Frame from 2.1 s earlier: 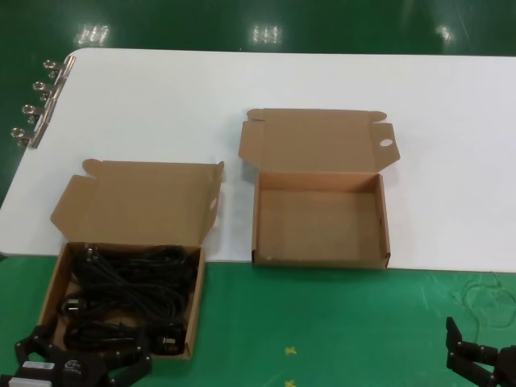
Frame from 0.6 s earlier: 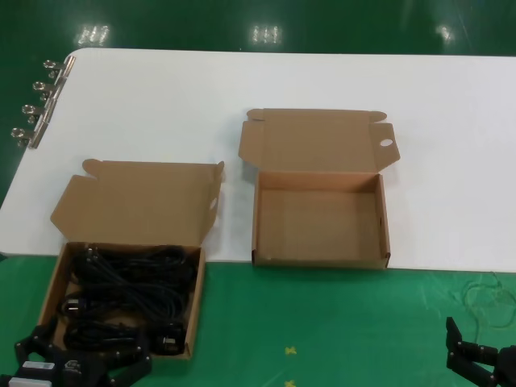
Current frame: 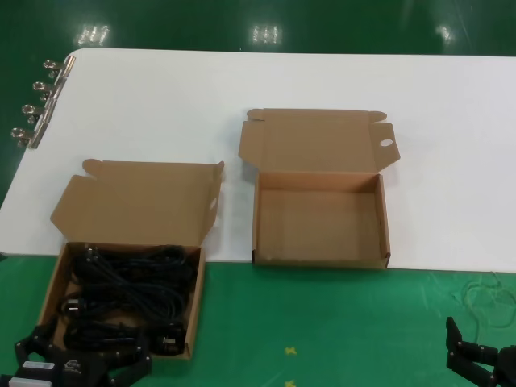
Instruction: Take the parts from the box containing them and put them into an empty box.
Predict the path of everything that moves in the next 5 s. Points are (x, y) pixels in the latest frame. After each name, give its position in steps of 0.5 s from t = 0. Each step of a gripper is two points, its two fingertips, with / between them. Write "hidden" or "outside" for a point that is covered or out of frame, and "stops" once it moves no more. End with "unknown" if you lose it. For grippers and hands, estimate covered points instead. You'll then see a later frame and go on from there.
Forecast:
robot's left gripper: (61, 319)/(147, 327) (61, 319)/(147, 327) (59, 319)/(145, 328) (83, 301)/(163, 326) (114, 247)/(174, 303) (153, 235)/(173, 311) (133, 245)/(129, 326) (132, 253)/(115, 331) (141, 254)/(121, 320) (133, 263)/(119, 313) (129, 280)/(124, 300)

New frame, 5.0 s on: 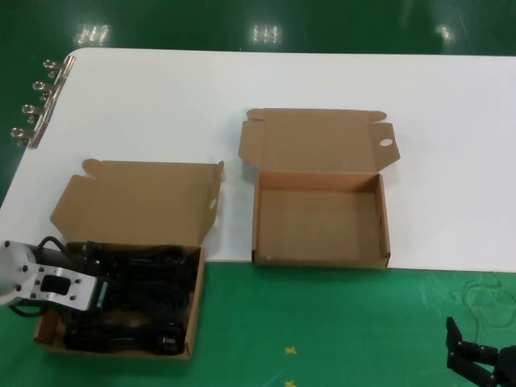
bundled black power cable: (133, 288) (152, 257) (185, 218) (298, 199) (338, 199) (327, 201) (328, 214) (331, 220) stops
robot's left gripper: (129, 280)/(123, 299) (129, 272)/(126, 283) (181, 214)/(178, 225) (297, 195)/(294, 205) (335, 193)/(331, 203) (322, 188)/(318, 199) (316, 183)/(310, 201) (325, 162)/(317, 202) (338, 180)/(342, 246) (319, 205)/(351, 274) (263, 232)/(319, 287)

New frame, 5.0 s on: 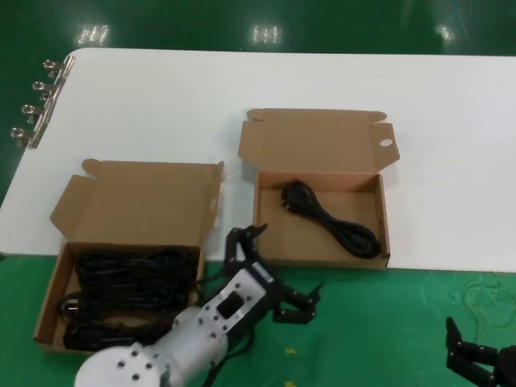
robot's left gripper: (268, 230)/(322, 286) (186, 265)/(256, 300) (84, 310)/(167, 323) (63, 318)/(149, 327) stops

